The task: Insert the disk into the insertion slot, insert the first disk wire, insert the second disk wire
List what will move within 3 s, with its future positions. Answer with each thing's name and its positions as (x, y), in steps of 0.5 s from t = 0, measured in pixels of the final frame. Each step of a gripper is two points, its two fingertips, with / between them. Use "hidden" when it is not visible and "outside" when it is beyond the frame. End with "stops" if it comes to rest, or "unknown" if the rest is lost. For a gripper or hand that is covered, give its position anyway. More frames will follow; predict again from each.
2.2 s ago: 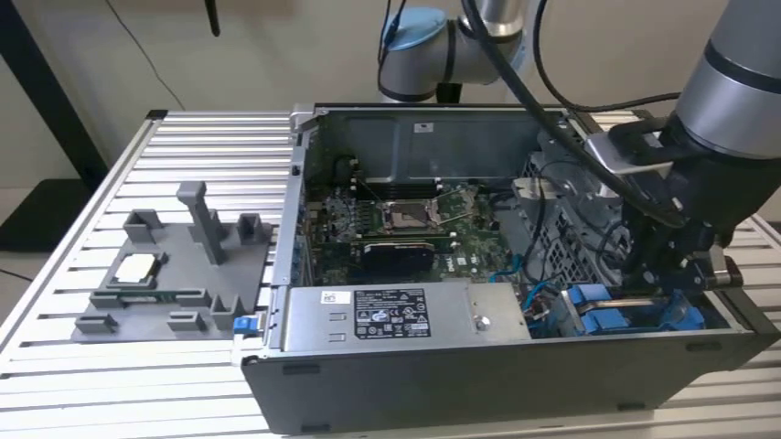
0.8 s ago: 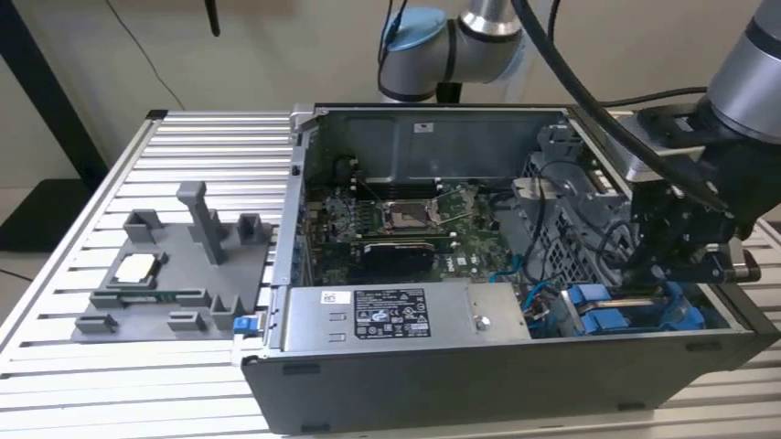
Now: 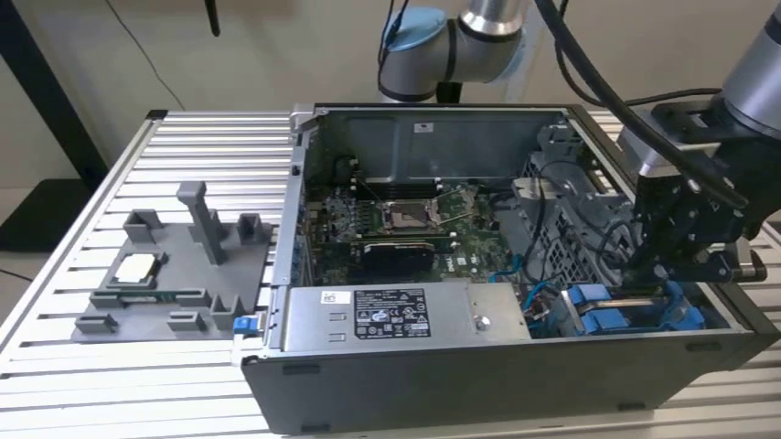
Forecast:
gripper: (639, 266)/(647, 278) (640, 260)/(648, 272) (646, 250)/(654, 263) (654, 238)/(662, 251) (662, 225)/(670, 238) (672, 211)/(681, 223) (677, 203)/(686, 215)

